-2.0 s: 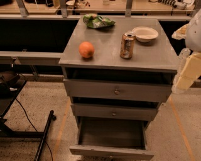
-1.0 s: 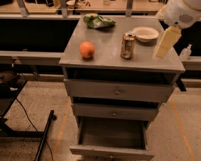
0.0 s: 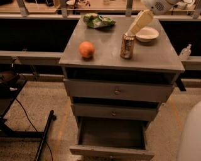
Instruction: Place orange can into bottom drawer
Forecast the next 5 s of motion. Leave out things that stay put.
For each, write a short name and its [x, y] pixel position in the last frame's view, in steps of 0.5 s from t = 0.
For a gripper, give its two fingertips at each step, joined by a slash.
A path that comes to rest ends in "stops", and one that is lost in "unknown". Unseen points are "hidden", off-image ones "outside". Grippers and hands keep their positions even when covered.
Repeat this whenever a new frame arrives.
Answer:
orange soda can: [128, 45] [128, 45] [128, 45] [128, 45] [127, 46] [129, 44] [132, 42] [132, 42] [137, 42] [134, 56] [131, 71]
robot gripper: [128, 35]/[138, 14] [128, 37]/[137, 17] [128, 42]/[134, 25] [124, 46]/[129, 31] [121, 47]/[126, 34] [125, 43]/[130, 32] [128, 39]/[134, 29] [129, 39]/[135, 29] [132, 41]/[138, 29] [129, 57]/[135, 43] [126, 73]/[132, 58]

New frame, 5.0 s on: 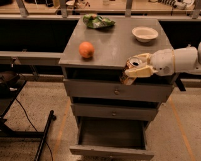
orange soda can: [131, 71] [133, 93] [134, 104] [135, 110] [134, 116] [134, 122] [135, 127] [135, 128] [134, 132] [132, 138] [131, 143]
robot gripper: [126, 73]/[132, 58] [129, 96]/[133, 80] [130, 108]/[133, 92] [130, 113]/[134, 98] [129, 119]/[133, 105] [129, 126]/[132, 112] [130, 132]/[132, 119] [130, 132]/[133, 120] [129, 136]/[132, 124] [127, 141]/[131, 129] [126, 146]/[130, 135]

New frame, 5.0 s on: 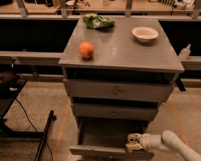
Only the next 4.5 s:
orange soda can: [131, 143] [131, 141] [130, 135] [129, 136] hidden hidden hidden hidden hidden [128, 130]
robot gripper: [126, 146]/[130, 135] [126, 143]/[130, 132] [125, 137]/[129, 126] [124, 139]/[128, 128] [124, 143]/[128, 128] [124, 149]/[128, 127] [124, 154]/[128, 126] [126, 153]/[130, 125] [132, 150]/[138, 123] [136, 148]/[144, 122]

